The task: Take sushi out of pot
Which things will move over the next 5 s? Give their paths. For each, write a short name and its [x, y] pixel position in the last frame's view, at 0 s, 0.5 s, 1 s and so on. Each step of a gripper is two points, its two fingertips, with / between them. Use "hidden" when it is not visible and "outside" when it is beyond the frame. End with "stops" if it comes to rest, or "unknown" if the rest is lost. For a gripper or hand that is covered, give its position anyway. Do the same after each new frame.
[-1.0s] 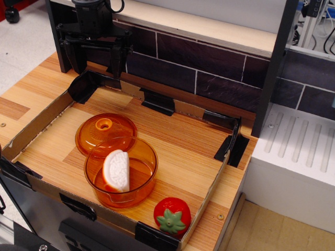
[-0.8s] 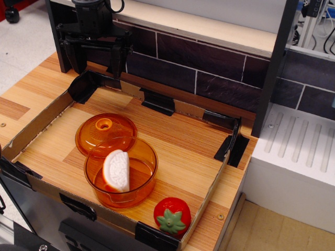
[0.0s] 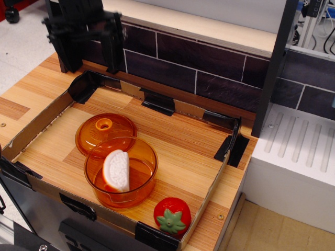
white and orange sushi: [116, 172] [116, 172] [116, 172] [116, 172] [116, 172] [116, 172] [115, 172] [114, 172] [116, 154] [145, 128] [163, 109]
black robot gripper: [73, 72]/[114, 73] [74, 101]/[120, 100] [81, 137]/[129, 135] [86, 152]/[133, 150] [89, 162]/[137, 161] [92, 171]/[138, 171] [94, 174]/[135, 174] [97, 177]/[131, 178] [97, 156]/[131, 157] [127, 132]/[161, 132] [146, 114]/[178, 112]

